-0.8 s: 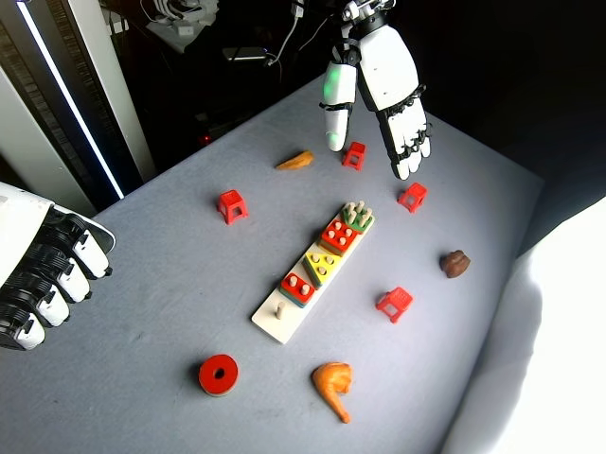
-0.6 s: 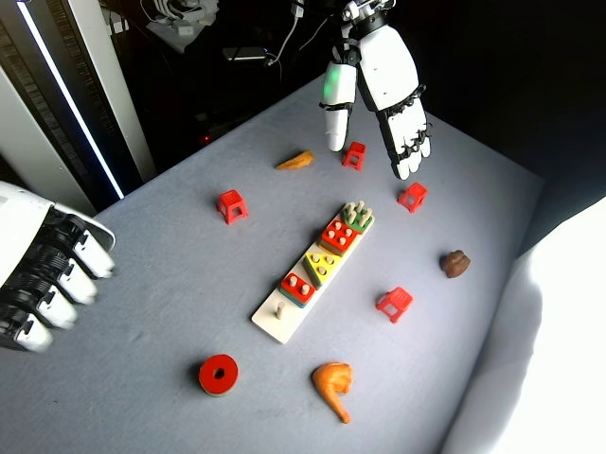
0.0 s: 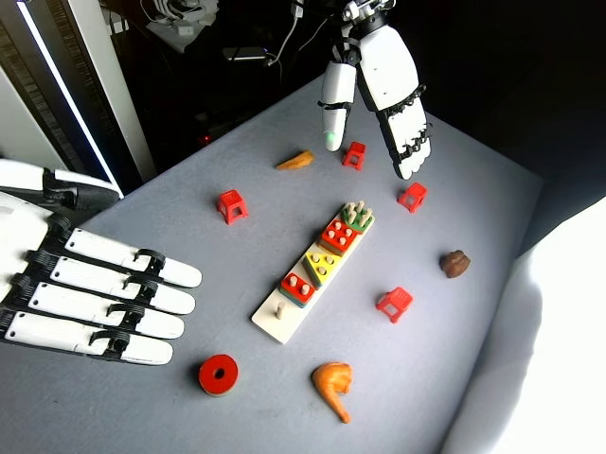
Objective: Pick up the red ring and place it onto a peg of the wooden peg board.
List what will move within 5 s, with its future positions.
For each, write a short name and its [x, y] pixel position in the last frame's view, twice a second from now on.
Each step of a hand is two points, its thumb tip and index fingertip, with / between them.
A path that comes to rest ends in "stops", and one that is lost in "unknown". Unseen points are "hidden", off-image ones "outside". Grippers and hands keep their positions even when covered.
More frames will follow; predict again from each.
left robot hand: [116, 197]/[199, 278] [145, 295]/[236, 324] [178, 332]/[271, 357] [199, 355]/[289, 378] [202, 362]/[286, 382] [202, 366]/[266, 381] [204, 367]/[241, 375] [225, 331]/[262, 338] [249, 308]/[283, 313] [270, 289]/[303, 291] [270, 291]/[303, 293]

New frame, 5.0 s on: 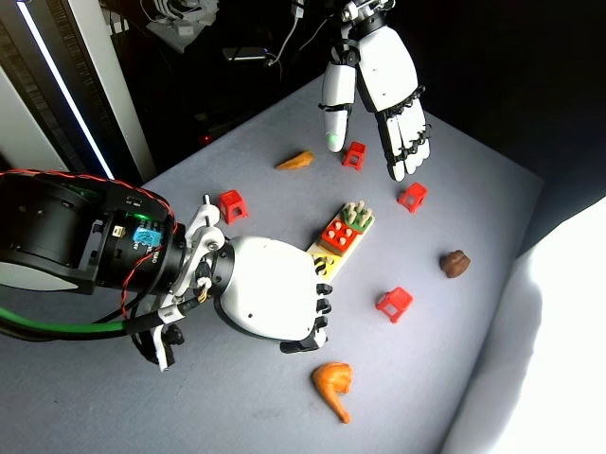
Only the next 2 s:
left robot hand: [270, 290]/[303, 292] [269, 298]/[302, 299] [248, 296]/[304, 301] [227, 293]/[306, 304] [210, 291]/[308, 305]

